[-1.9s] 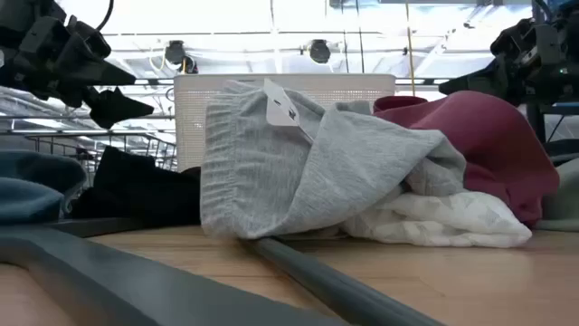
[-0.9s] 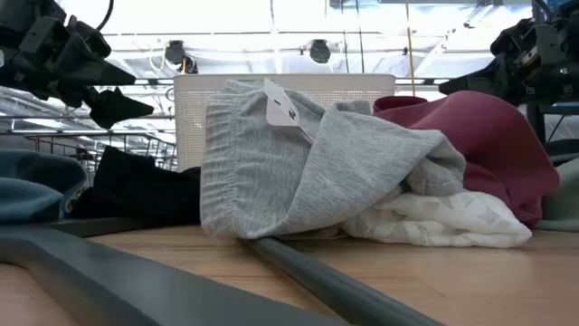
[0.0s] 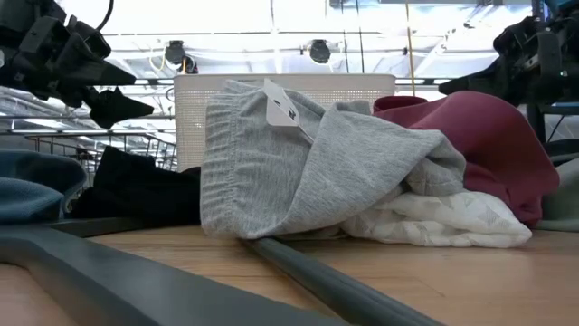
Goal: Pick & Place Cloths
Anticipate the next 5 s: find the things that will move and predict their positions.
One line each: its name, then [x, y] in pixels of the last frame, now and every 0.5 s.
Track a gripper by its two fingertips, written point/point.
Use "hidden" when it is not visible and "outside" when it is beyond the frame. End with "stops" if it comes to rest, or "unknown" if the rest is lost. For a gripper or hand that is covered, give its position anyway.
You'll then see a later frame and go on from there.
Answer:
robot's left gripper: [155, 110]/[137, 83] [155, 110]/[137, 83] [155, 110]/[137, 83] [155, 110]/[137, 83] [155, 110]/[137, 83] [156, 111]/[139, 84] [156, 109]/[140, 82] [156, 109]/[140, 82] [156, 109]/[140, 82] [158, 112]/[148, 88] [158, 112]/[149, 89]
robot's right gripper: [438, 115]/[438, 115] [438, 115]/[438, 115] [437, 99]/[437, 100] [436, 95]/[436, 95] [436, 95]/[436, 95] [445, 51]/[444, 52] outside outside [463, 59]/[462, 59] [493, 74]/[493, 74] [473, 111]/[461, 116]

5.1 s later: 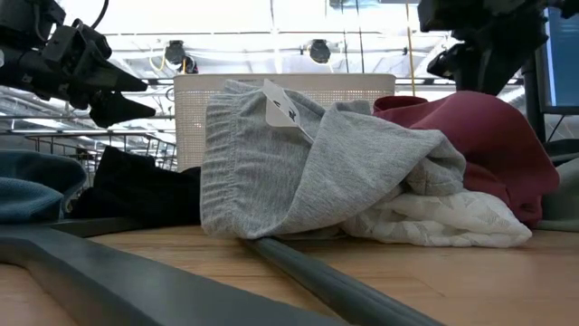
maroon garment: [470, 156] [470, 156] [470, 156] [470, 156] [472, 157] [473, 157] [472, 149] [446, 79] [398, 25] [383, 14] [359, 13]
robot's left gripper: [158, 112]/[149, 89] [158, 112]/[149, 89] [158, 112]/[149, 89] [158, 112]/[149, 89] [158, 112]/[149, 89] [158, 112]/[149, 89] [160, 104]/[152, 78] [162, 54]/[149, 17] [149, 9]/outside [149, 7]/outside outside
robot's right gripper: [473, 113]/[458, 120] [460, 114]/[441, 123] [459, 154]/[443, 155] [459, 163]/[445, 160] [477, 205]/[463, 199] [475, 206]/[472, 205] [445, 138]/[444, 138] outside outside outside outside

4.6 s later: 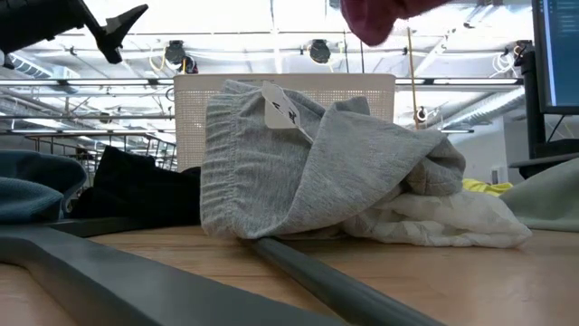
maroon garment: [382, 14] [353, 13] [325, 12] [331, 22] [334, 21] [341, 24] [331, 24] [319, 20] [251, 24] [178, 30] [140, 37]
robot's left gripper: [149, 1]/outside outside outside outside outside outside outside outside outside outside outside

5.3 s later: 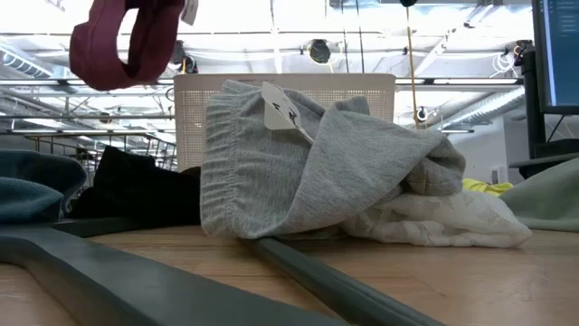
maroon garment: [125, 42] [115, 51] [103, 61] [98, 71] [109, 94] [118, 123] [114, 144] [110, 161] stops
robot's left gripper: outside [167, 19]/[167, 19] [146, 31]/[146, 31] [143, 40]/[143, 40] [153, 73]/[153, 73] [161, 106]/[161, 106] [149, 130]/[149, 130] [138, 155]/[138, 155] stops

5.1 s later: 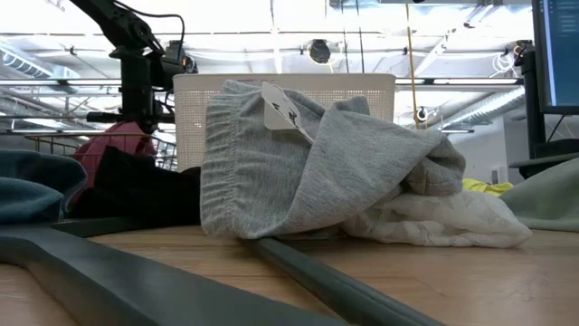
maroon garment: [110, 163] [110, 163] [113, 165] [117, 172] [118, 175] [116, 191] [116, 196] stops
robot's left gripper: [141, 158]/[141, 158] [142, 158]/[142, 158] [145, 158]/[145, 158] [147, 172]/[147, 172] [147, 171]/[147, 171] [140, 172]/[153, 171] [137, 156]/[157, 152] [157, 104]/[164, 99] [191, 22]/[191, 22] outside outside

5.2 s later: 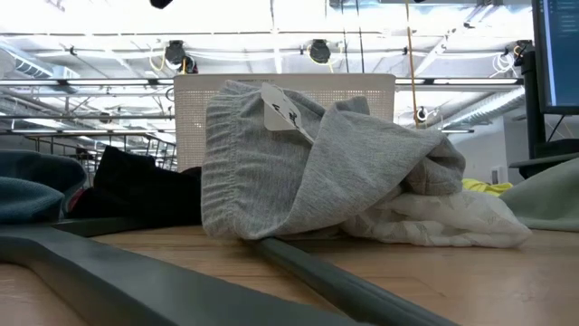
gray shorts with tag: [317, 161] [317, 161] [317, 161] [317, 161] [317, 161] [317, 161] [317, 161] [317, 161] [318, 163] [330, 164] [342, 164]
robot's right gripper: outside outside outside outside outside outside outside/[328, 19] [322, 41]/[297, 69] [290, 118]/[273, 130] [310, 166]/[297, 163] [313, 128]/[311, 128]

